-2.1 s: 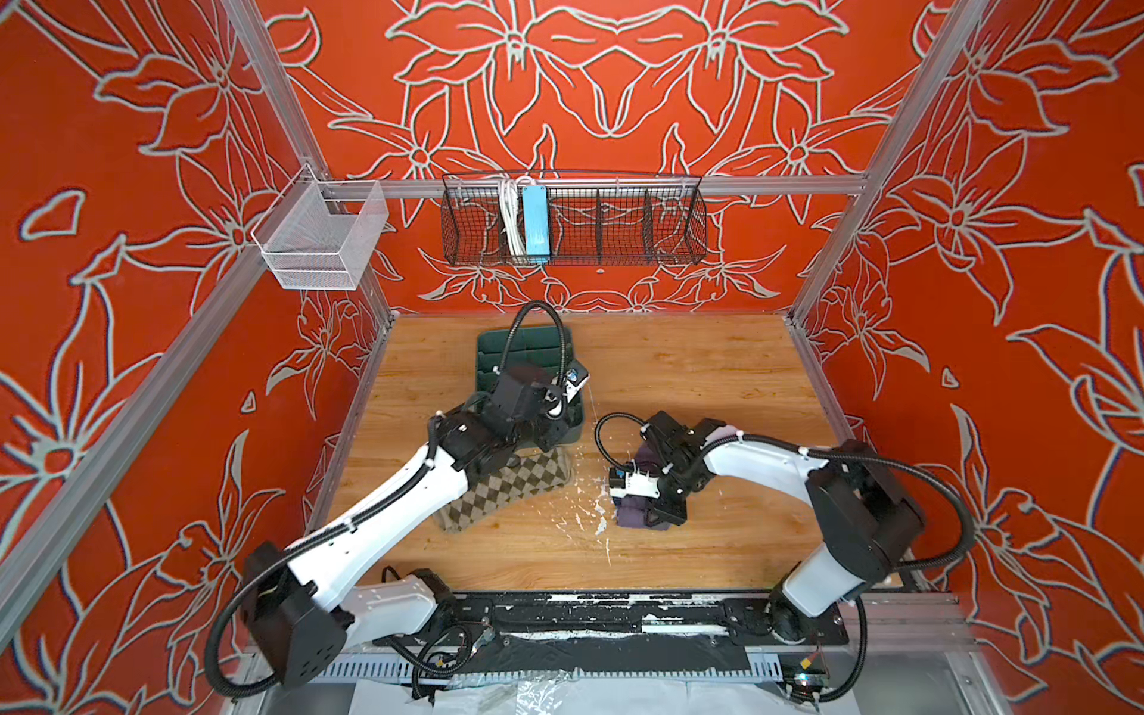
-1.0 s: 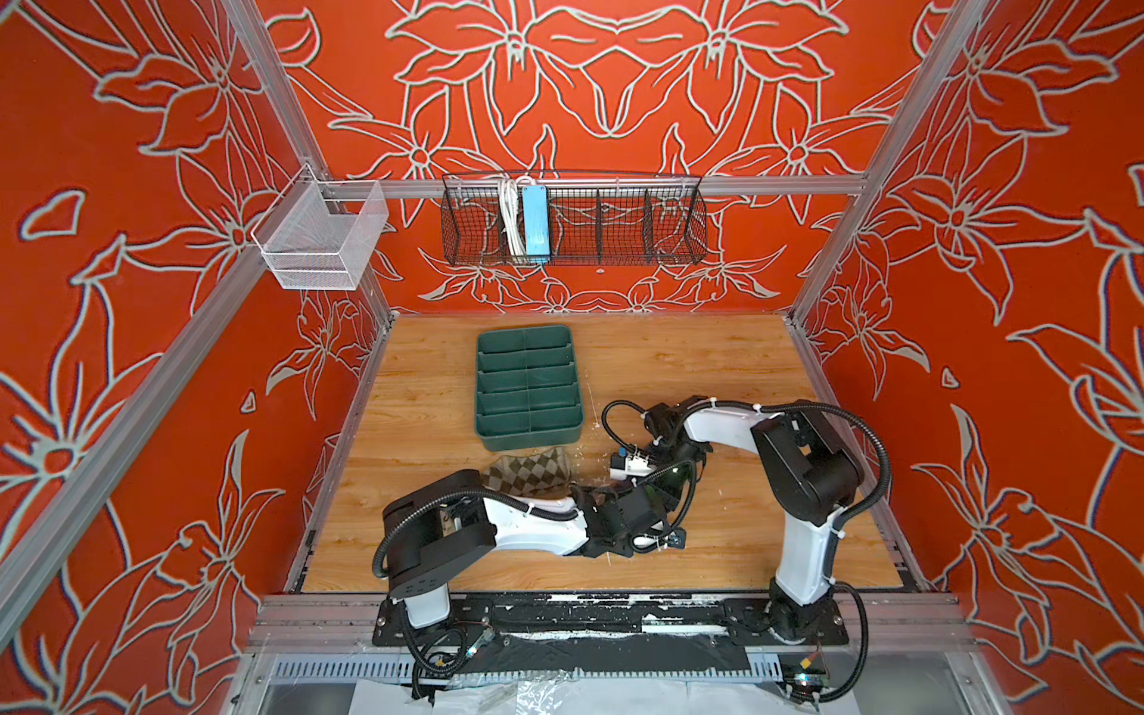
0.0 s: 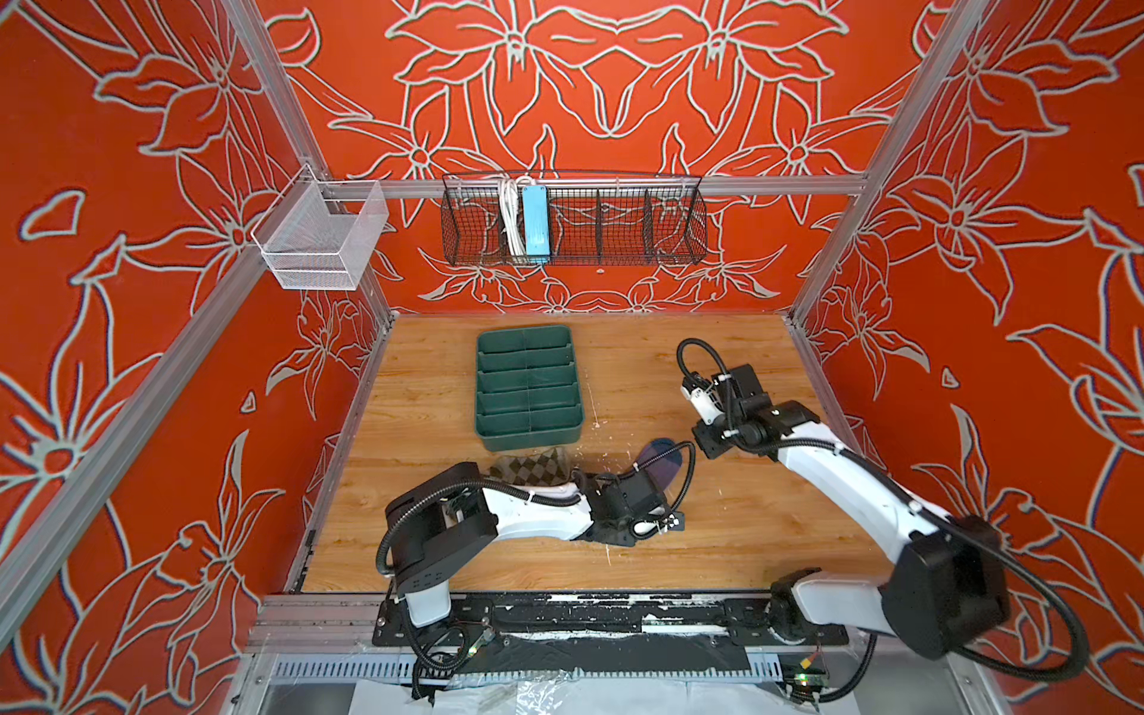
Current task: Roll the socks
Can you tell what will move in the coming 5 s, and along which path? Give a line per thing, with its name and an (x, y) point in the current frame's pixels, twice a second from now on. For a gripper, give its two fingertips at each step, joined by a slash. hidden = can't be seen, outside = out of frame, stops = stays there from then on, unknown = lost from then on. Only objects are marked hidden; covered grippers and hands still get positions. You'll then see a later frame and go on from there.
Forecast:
purple sock: (651, 479) (649, 478) (647, 478) (644, 478) (641, 482) (638, 483) (638, 483) (635, 484) (626, 486) stops
left gripper: (643, 500)/(654, 511) (640, 501)/(651, 511) (637, 502)/(649, 511) (627, 508)/(643, 510) (623, 506)/(639, 502) (618, 496)/(632, 491) (615, 490)/(630, 485) (608, 477)/(623, 471) (581, 463)/(597, 455) (528, 484)/(542, 477) (606, 511)/(619, 525)
right gripper: (697, 442)/(710, 458) (665, 436)/(678, 447) (632, 431)/(646, 437) (623, 399)/(639, 408) (669, 440)/(694, 464) (660, 534)/(674, 548) (637, 524)/(651, 539) (631, 515)/(645, 530) (628, 503)/(641, 515) (630, 505)/(644, 507) (632, 500)/(648, 502)

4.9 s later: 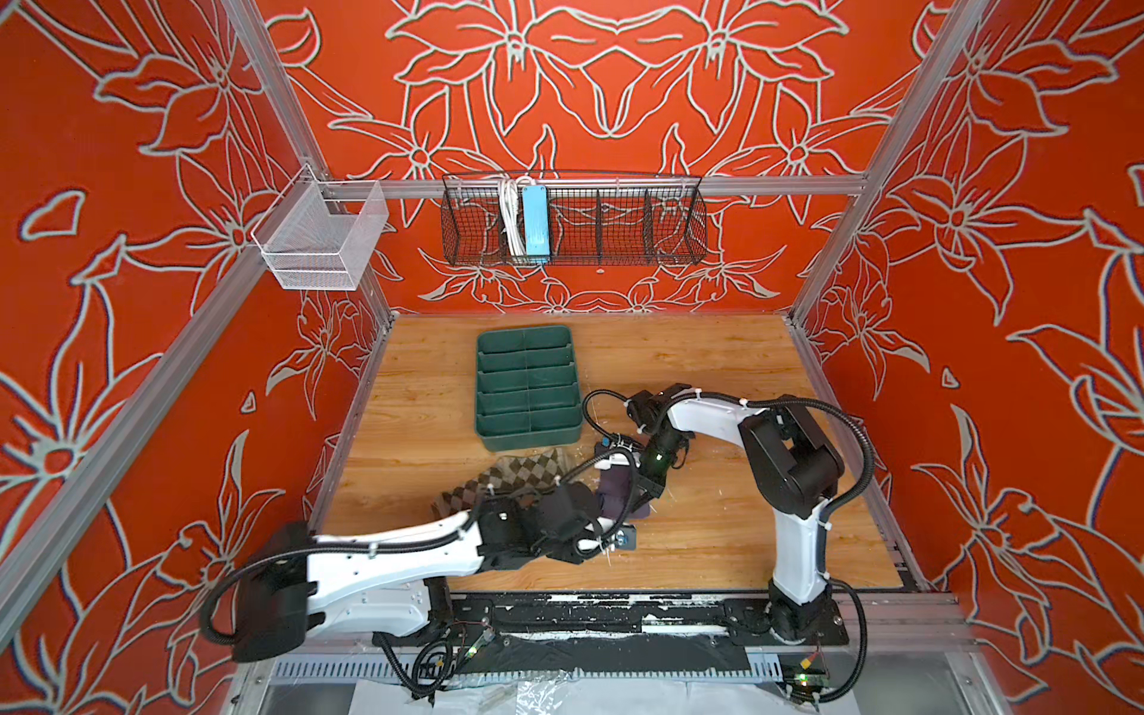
left gripper: (602, 513)/(615, 527) (623, 503)/(635, 515) (631, 495)/(644, 504) (623, 492)/(635, 493) (615, 488)/(627, 483) (608, 481)/(622, 474) (598, 459)/(614, 452) (558, 451)/(572, 440) (580, 474)/(594, 473) (623, 495)/(636, 508) (627, 489)/(641, 497)
right gripper: (631, 502)/(647, 504) (634, 492)/(650, 494) (639, 490)/(654, 494) (644, 499)/(660, 509) (650, 508)/(665, 523) (640, 503)/(653, 518) (629, 499)/(642, 511) (631, 504)/(647, 506) (634, 499)/(651, 499) (637, 490)/(653, 492) (645, 480)/(663, 485)

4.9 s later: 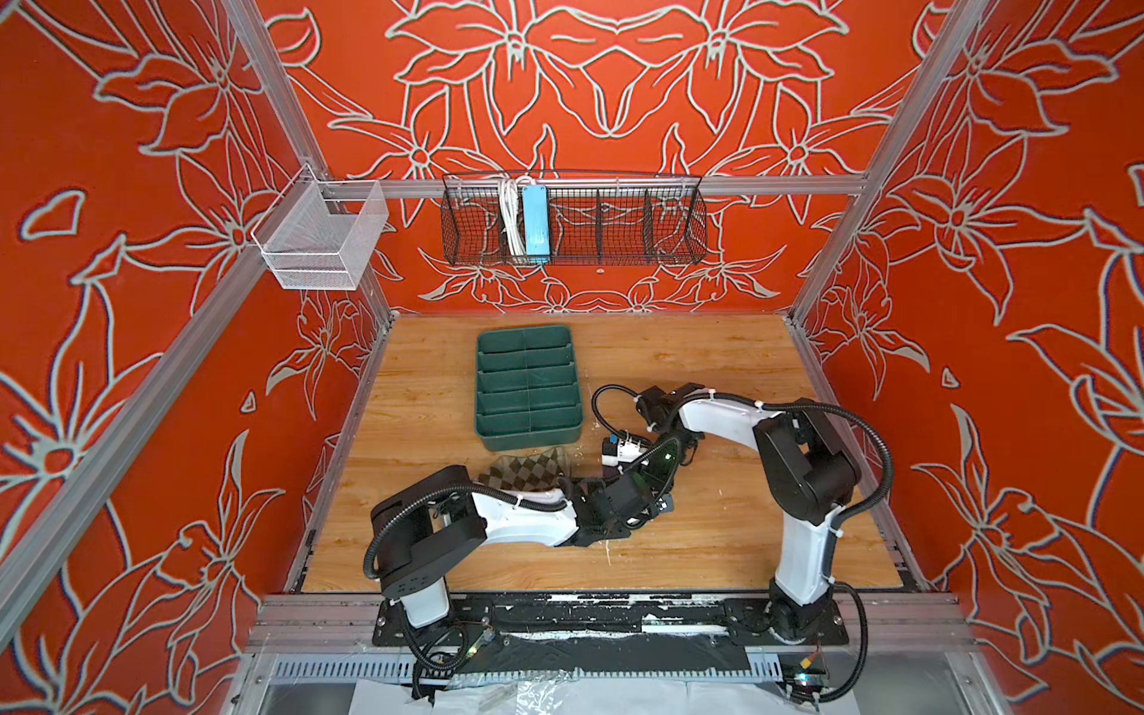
purple sock: (624, 481) (626, 476) (626, 470) (626, 469) (627, 475) (630, 495) (633, 499) (639, 497) (642, 496) stops
left gripper: (629, 490)/(643, 500) (618, 484)/(631, 484) (610, 477)/(622, 470) (606, 470)/(619, 463) (599, 461)/(613, 452) (578, 438)/(598, 425) (576, 469)/(587, 472) (618, 494)/(627, 508) (634, 497)/(644, 509) (635, 498)/(647, 506) (623, 491)/(639, 488)
right gripper: (638, 486)/(654, 486) (673, 456)/(700, 478) (687, 466)/(719, 497) (647, 484)/(667, 505) (626, 490)/(639, 505) (633, 505)/(647, 515) (638, 509)/(652, 510) (642, 499)/(658, 499) (651, 488)/(667, 491) (666, 469)/(686, 482) (693, 439)/(723, 476)

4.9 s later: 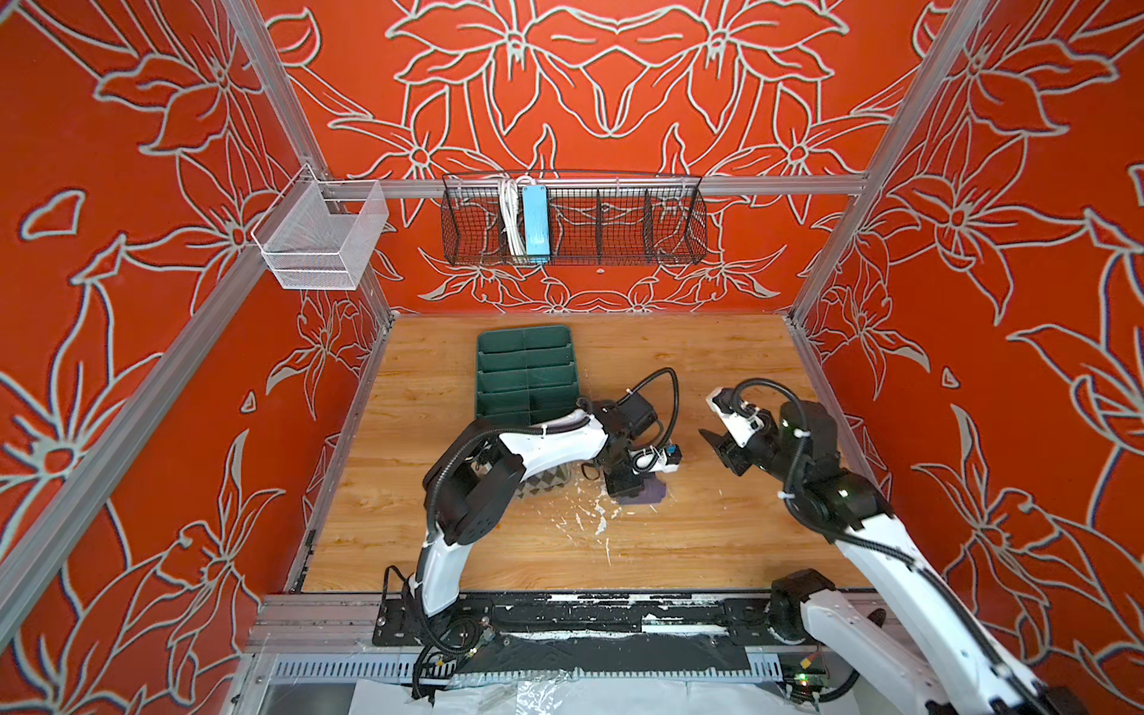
left gripper: (624, 493)/(640, 490) (620, 483)/(634, 479) (616, 475)/(629, 468) (590, 444)/(607, 431) (590, 457)/(606, 452) (623, 512)/(633, 526) (645, 498)/(656, 509) (643, 488)/(657, 495) (623, 483)/(638, 477) (618, 469)/(630, 463) (610, 464)/(623, 459)
right gripper: (701, 431)/(733, 470) (663, 473)/(684, 498) (636, 495)/(651, 510) (636, 503)/(650, 513) (638, 506)/(653, 511) (641, 499)/(657, 499) (648, 490)/(664, 491) (675, 460)/(694, 474) (701, 453)/(726, 485) (659, 507)/(677, 523) (632, 485)/(646, 499)

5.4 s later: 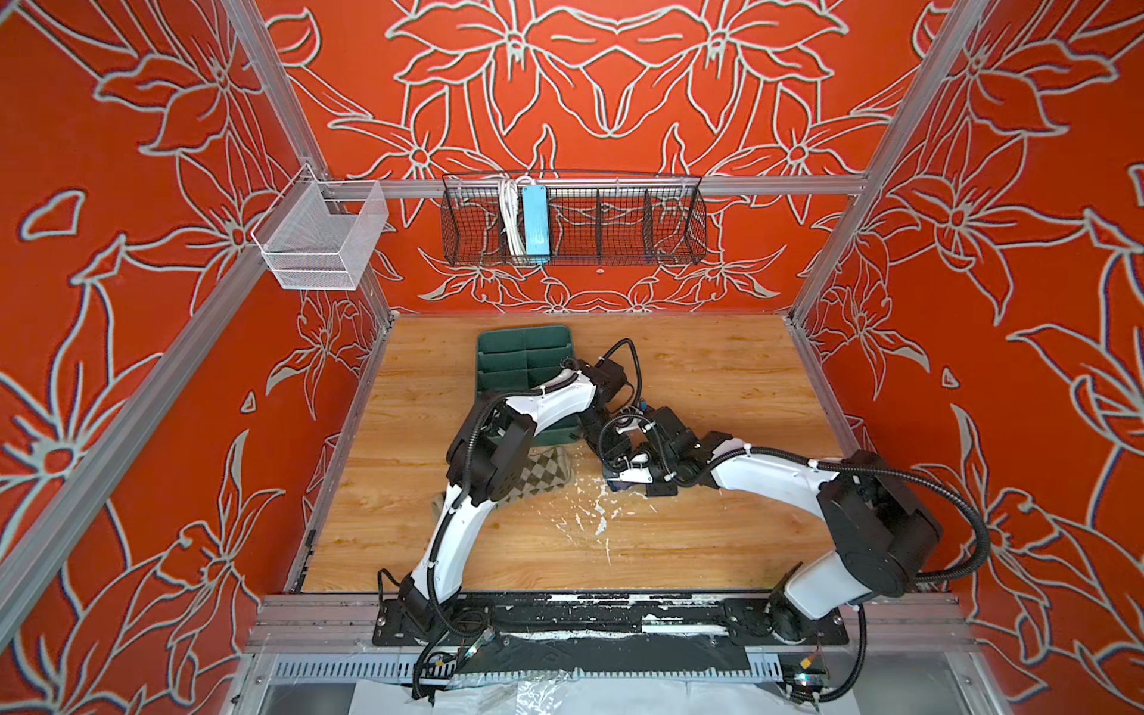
purple sock: (627, 477) (655, 482) (627, 426) (565, 341) (542, 379) (540, 372) (554, 375) (575, 383) (603, 383) stops
green divided tray: (527, 386) (527, 386) (527, 386) (527, 386) (527, 386) (527, 386) (537, 387) (555, 388) (585, 388) stops
left gripper: (606, 461)/(620, 458) (588, 462)/(608, 455) (543, 453)/(554, 468) (486, 438)/(479, 490) (506, 445)/(497, 493) (508, 443)/(497, 493) (508, 444)/(498, 493) (509, 445)/(498, 493) (509, 443)/(497, 493) (510, 441)/(498, 493) (513, 434)/(504, 486)
right gripper: (629, 481)/(643, 493) (653, 480)/(667, 493) (627, 425)/(640, 437) (570, 345)/(581, 356) (545, 383)/(558, 388) (543, 375)/(558, 381) (557, 379)/(570, 385) (578, 388)/(590, 393) (601, 386)/(614, 393) (595, 385)/(610, 391) (595, 379)/(611, 384)

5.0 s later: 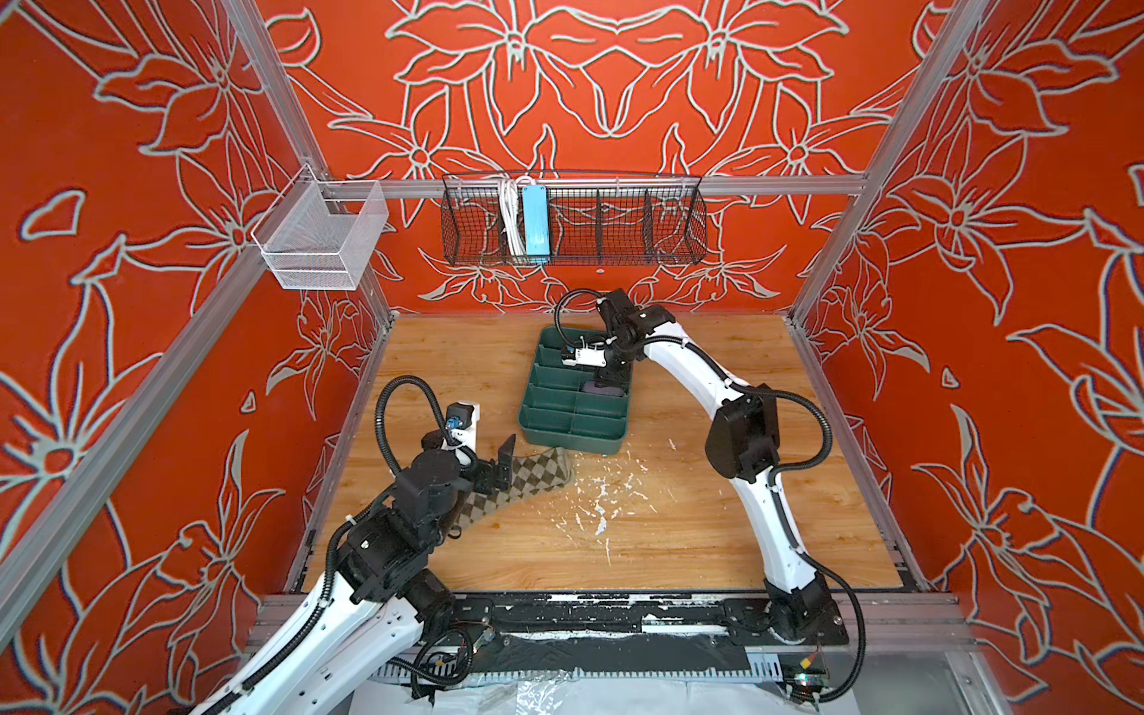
purple sock: (602, 386) (602, 387) (602, 388) (603, 385) (618, 374) (640, 370) (653, 369) (660, 370) (667, 371) stops
green divided tray: (577, 388) (578, 388) (579, 388) (582, 386) (600, 378) (623, 375) (637, 374) (643, 375) (650, 375) stops
left gripper: (513, 434)/(504, 486) (557, 418)/(546, 458) (587, 411)/(575, 442) (565, 435)/(558, 466) (557, 440)/(548, 471) (546, 438)/(537, 473) (532, 442)/(524, 479) (517, 448)/(511, 487) (501, 455)/(497, 495) (499, 466)/(497, 504) (505, 480)/(506, 513)
right gripper: (595, 379)/(611, 384) (616, 370)/(628, 381) (631, 370)/(640, 385) (625, 398)/(634, 406) (639, 385)/(650, 392) (664, 378)/(675, 385) (683, 371)/(694, 384) (699, 363)/(708, 386) (714, 355)/(723, 389) (696, 378)/(706, 410) (657, 420)/(668, 444)

